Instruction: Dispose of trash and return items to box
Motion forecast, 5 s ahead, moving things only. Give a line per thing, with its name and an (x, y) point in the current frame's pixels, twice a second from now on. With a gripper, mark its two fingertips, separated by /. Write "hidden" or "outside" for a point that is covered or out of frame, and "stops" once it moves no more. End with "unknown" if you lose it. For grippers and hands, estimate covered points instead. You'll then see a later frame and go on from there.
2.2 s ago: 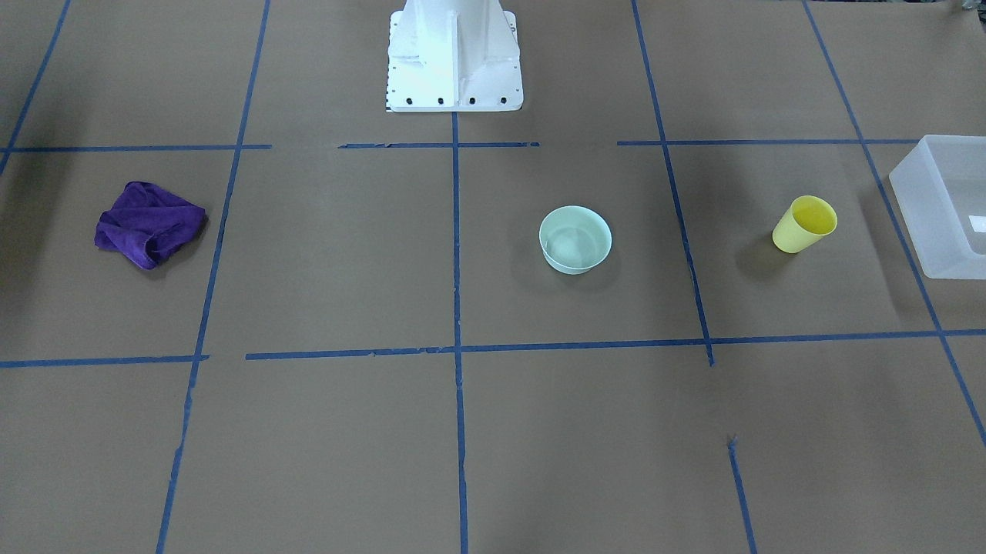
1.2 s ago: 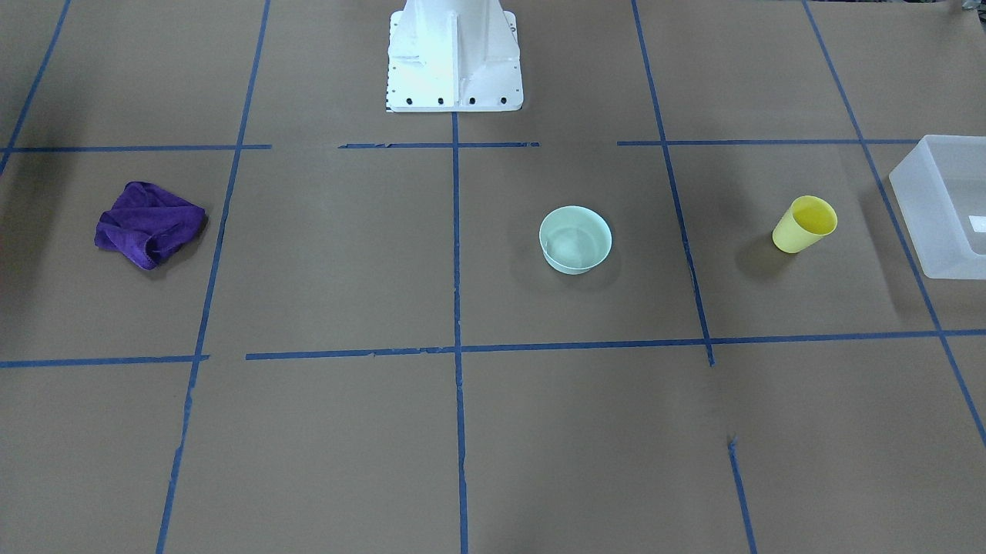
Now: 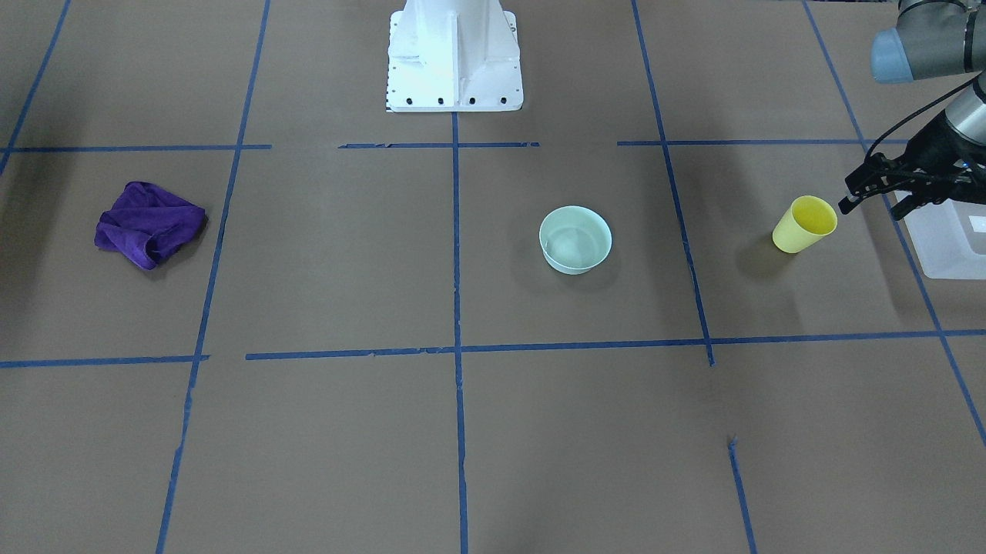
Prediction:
yellow cup: (804, 225) (804, 225) (805, 224) (810, 219) (816, 213) (833, 208) (859, 202) (891, 199) (928, 198) (964, 197) hidden
robot's left gripper: (891, 217)/(843, 210) (862, 219)/(815, 215) (849, 223)/(805, 220) (825, 231)/(814, 230) (824, 220)/(822, 220) (841, 205)/(840, 205) (869, 205)/(867, 204) (919, 201)/(918, 201) (955, 199)/(953, 199) (984, 200)/(983, 200) outside
robot's right gripper: outside outside outside outside outside outside (85, 242)/(26, 242) (151, 246)/(93, 250) (171, 250)/(118, 255) (150, 254)/(140, 254) (141, 241)/(137, 242)

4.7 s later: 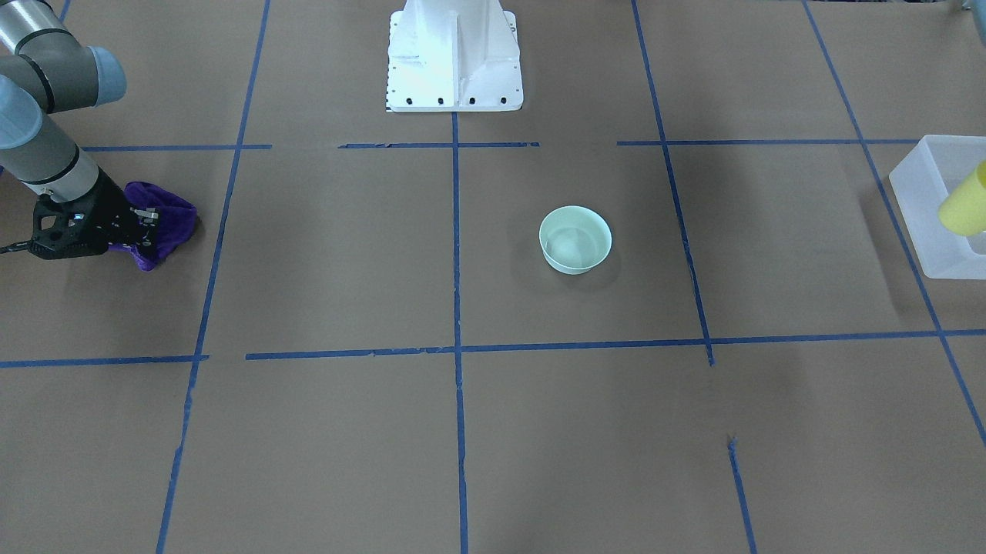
yellow cup: (977, 197) hidden hidden hidden (969, 206) (968, 207) stops
purple cloth: (149, 223) (145, 220) (126, 218) (103, 213) (69, 195) (52, 188) (46, 188) (40, 188) hidden hidden hidden
robot's left gripper: outside outside outside outside outside outside/(984, 210) outside/(971, 208) outside/(976, 186) outside outside (888, 219)/(829, 214)
robot's right gripper: (145, 252)/(142, 252) (136, 237)/(132, 237) (89, 227)/(86, 227) (47, 192)/(43, 192) outside outside outside outside outside outside outside

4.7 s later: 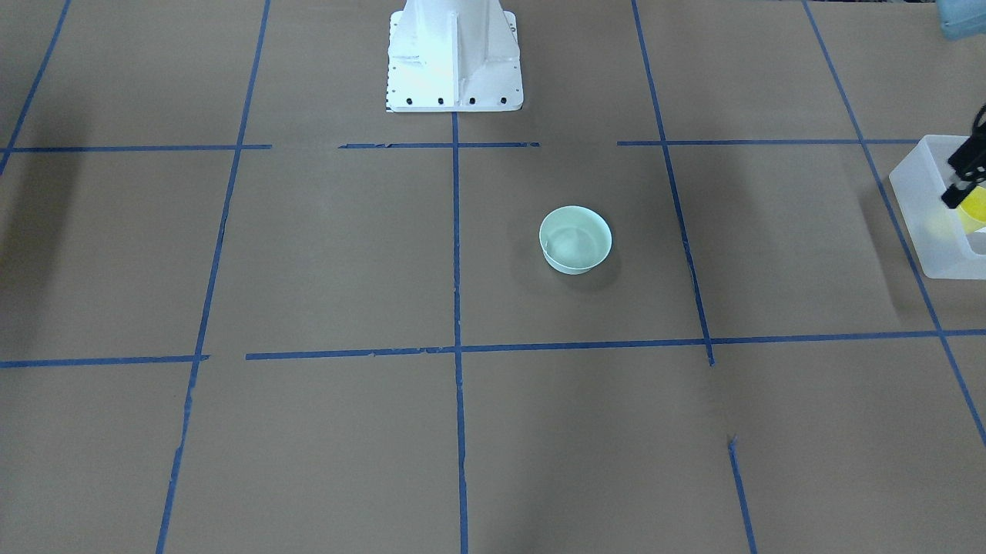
pale green bowl: (575, 240) (575, 240) (575, 240) (575, 240) (575, 240) (574, 237) (607, 231) (684, 226) (824, 229) (963, 231) hidden
robot's left gripper: outside/(953, 204) (830, 217)/(774, 211) (725, 214)/(673, 210) (652, 219)/(605, 219) (626, 232)/(584, 234) (607, 236)/(595, 236) (615, 222)/(613, 222) (710, 226)/(709, 226) (861, 226)/(859, 226) outside outside

